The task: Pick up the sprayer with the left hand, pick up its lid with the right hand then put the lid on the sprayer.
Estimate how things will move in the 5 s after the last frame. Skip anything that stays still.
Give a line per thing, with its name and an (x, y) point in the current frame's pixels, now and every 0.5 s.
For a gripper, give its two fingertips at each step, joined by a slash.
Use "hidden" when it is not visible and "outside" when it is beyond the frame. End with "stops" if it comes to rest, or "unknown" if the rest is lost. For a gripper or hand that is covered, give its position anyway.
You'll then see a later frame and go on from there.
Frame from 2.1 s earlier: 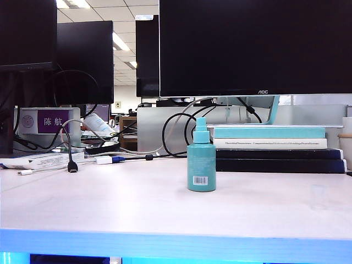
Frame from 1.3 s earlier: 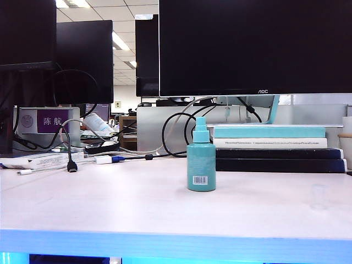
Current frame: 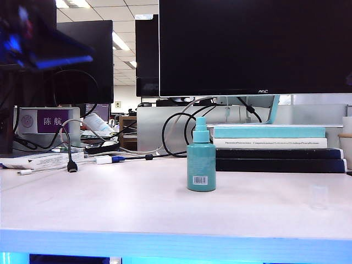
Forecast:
teal spray bottle: (201, 157) (201, 157) (201, 157) (201, 157) (202, 157) (207, 156) (207, 156) (208, 156) (210, 157) (210, 157) (214, 159)
clear plastic lid: (318, 197) (318, 197) (318, 197) (318, 197) (318, 197) (318, 197) (318, 197) (318, 197) (318, 197) (315, 195) (294, 159)
robot's left gripper: (94, 57)/(96, 55) (129, 95)/(132, 95) (155, 113)/(156, 118) (172, 126)/(169, 124) (195, 133)/(191, 130) (204, 140)/(204, 134) (205, 146)/(212, 143) (214, 160)/(221, 157) (216, 160)/(224, 158) (217, 160)/(222, 159) (217, 163)/(222, 161)
robot's right gripper: (351, 79)/outside (338, 83)/outside (309, 104)/(343, 123) (286, 155)/(333, 165) (288, 175)/(335, 181) (291, 188)/(336, 193) (285, 187)/(329, 193) (287, 190)/(332, 195) (288, 200)/(317, 202) (297, 202)/(311, 203) (277, 161)/(289, 162)

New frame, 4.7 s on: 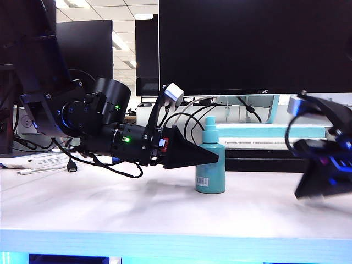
teal spray bottle: (211, 158) (216, 159) (225, 161) (234, 162) (240, 162) (241, 162) (242, 162) (241, 162) (235, 160) stops
clear plastic lid: (314, 194) (280, 135) (254, 98) (245, 92) (245, 97) (246, 108) (243, 118) (242, 121) (235, 122) stops
robot's left gripper: (217, 160)/(222, 159) (219, 163)/(222, 161) (235, 164)/(238, 161) (237, 168)/(241, 166) (249, 168)/(254, 167) (249, 170)/(255, 168) (249, 174)/(255, 173) (247, 172)/(255, 169) (186, 134)/(188, 117) (123, 85)/(138, 80) (58, 36)/(81, 35)
robot's right gripper: (297, 199)/(310, 200) (262, 132)/(273, 134) (239, 97)/(248, 102) (231, 93)/(240, 99) (230, 97)/(240, 104) (230, 110)/(240, 117) (228, 116)/(239, 123) (209, 91)/(243, 112) (247, 47)/(279, 68) outside outside

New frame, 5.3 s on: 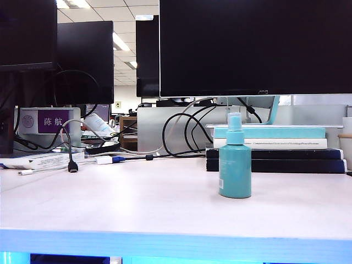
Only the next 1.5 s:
robot's left gripper: outside/(19, 20) outside outside outside

